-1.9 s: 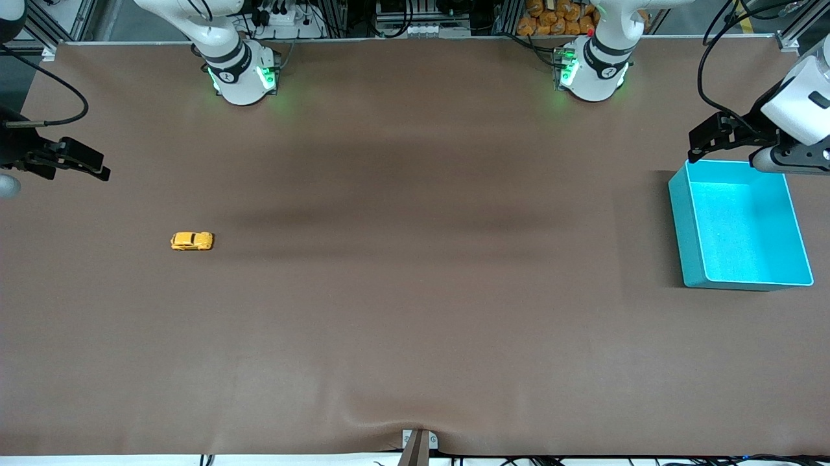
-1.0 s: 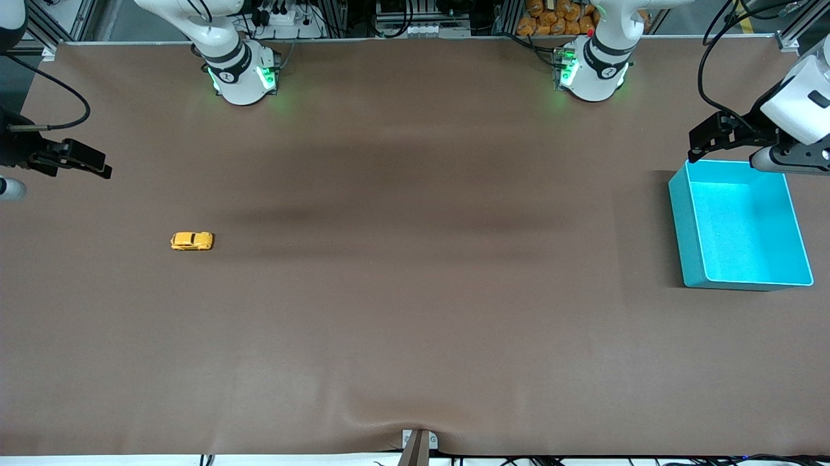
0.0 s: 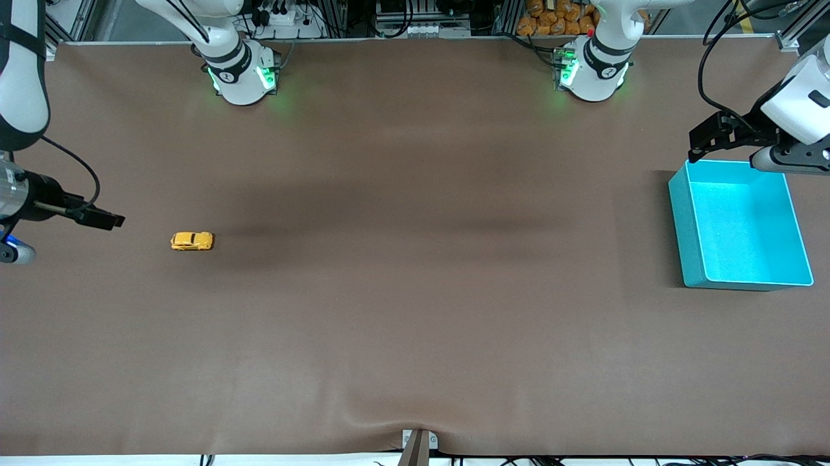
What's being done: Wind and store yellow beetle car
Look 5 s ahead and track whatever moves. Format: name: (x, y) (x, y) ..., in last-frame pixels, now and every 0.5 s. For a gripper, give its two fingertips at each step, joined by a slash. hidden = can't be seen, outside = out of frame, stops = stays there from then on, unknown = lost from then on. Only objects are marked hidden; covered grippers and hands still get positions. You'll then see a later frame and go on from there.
robot's right gripper: (82, 202)/(120, 220) (114, 221)/(138, 250) (139, 226)/(148, 261) (160, 228)/(160, 264) (180, 223)/(178, 256) (182, 221)/(179, 253) (185, 224)/(182, 250) (187, 224)/(184, 249) (188, 227)/(185, 248) stops

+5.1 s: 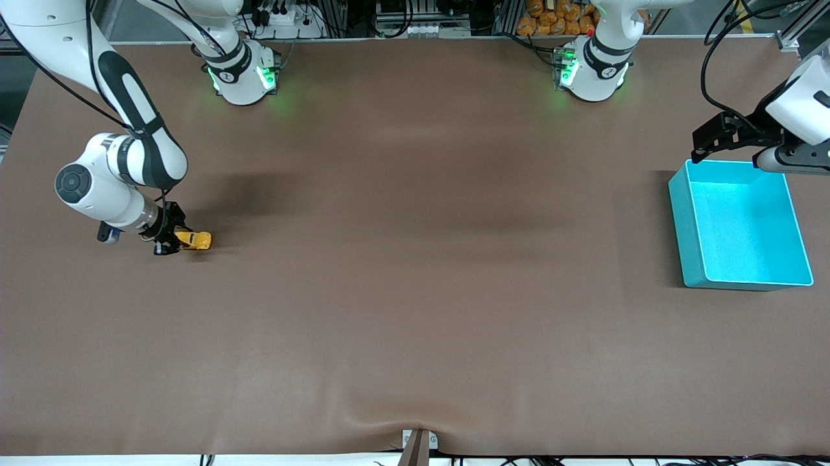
yellow beetle toy car: (192, 239) (187, 239) (178, 239) (167, 239) (154, 239) (142, 239) (139, 240) (171, 240) (239, 239) (417, 233) (581, 218)
robot's right gripper: (187, 232)/(185, 245) (183, 233)/(180, 246) (174, 233)/(170, 246) (160, 233)/(157, 245) (149, 233)/(146, 245) (138, 233)/(134, 245) (123, 233)/(119, 245) (125, 223)/(121, 247) (78, 208)/(72, 246) (66, 207)/(63, 247) (87, 219)/(100, 258)

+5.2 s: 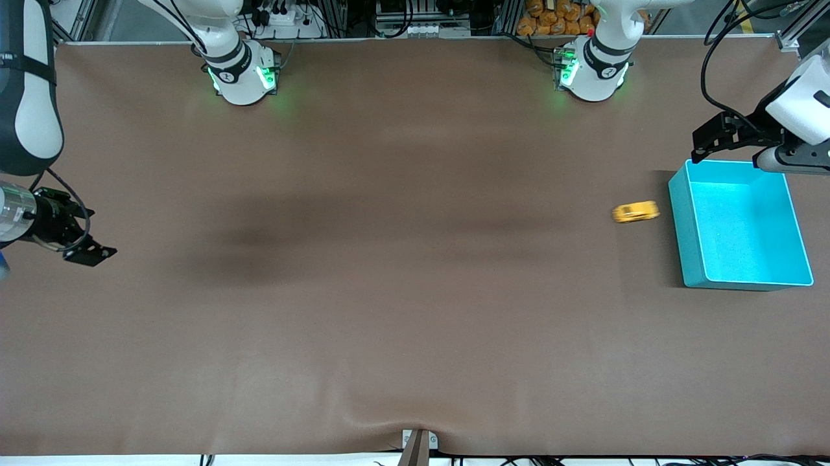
robot's left gripper: (696, 159)/(752, 162) (696, 159)/(752, 163) (692, 173)/(744, 174) (658, 193)/(701, 183) (625, 212)/(659, 195) (620, 223)/(640, 198) (651, 219)/(658, 191) (658, 221)/(659, 192) (647, 221)/(648, 193) (646, 219)/(646, 204) (620, 231)/(623, 215)
robot's right gripper: (90, 216)/(111, 251) (90, 219)/(125, 244) (93, 223)/(138, 224) (72, 198)/(120, 192) (72, 174)/(121, 167) (62, 180)/(112, 174) (53, 178)/(107, 173) stops

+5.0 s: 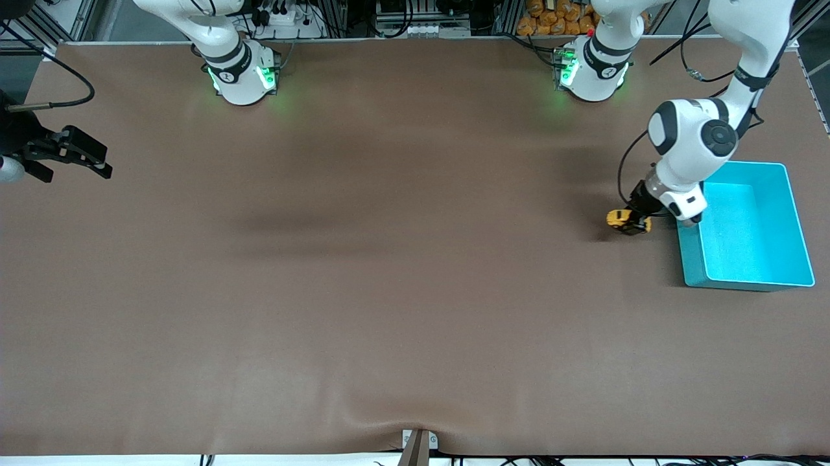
yellow beetle toy car: (629, 220) (644, 237) (679, 246) (719, 245) (755, 243) (758, 238) (749, 240) (736, 244) (729, 246) stops
robot's left gripper: (624, 230)/(626, 215) (634, 245)/(638, 228) (670, 253)/(679, 237) (725, 249)/(740, 239) (738, 243)/(759, 238) (744, 232)/(765, 231) (735, 234)/(756, 234) (722, 239)/(742, 240) (717, 240)/(743, 242) (739, 248)/(784, 252) (744, 245)/(792, 249)

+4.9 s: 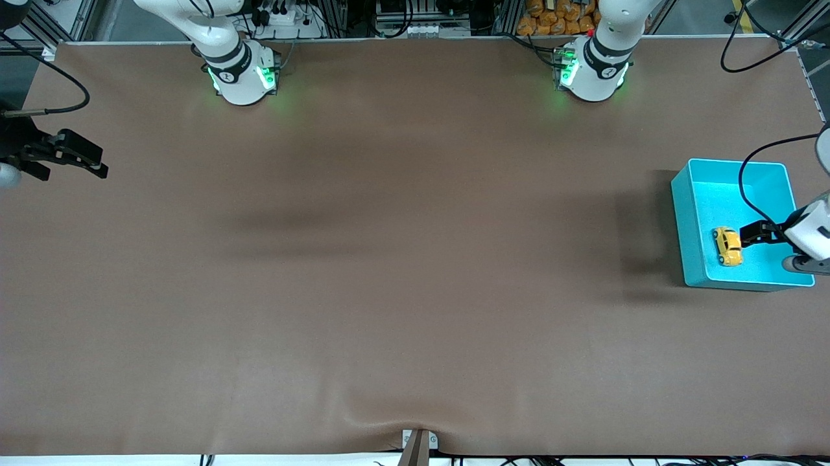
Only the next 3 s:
robot's left gripper: (744, 244)/(792, 249) (712, 236)/(762, 239) (688, 191)/(742, 193) (694, 158)/(750, 159) (694, 143)/(751, 147) stops

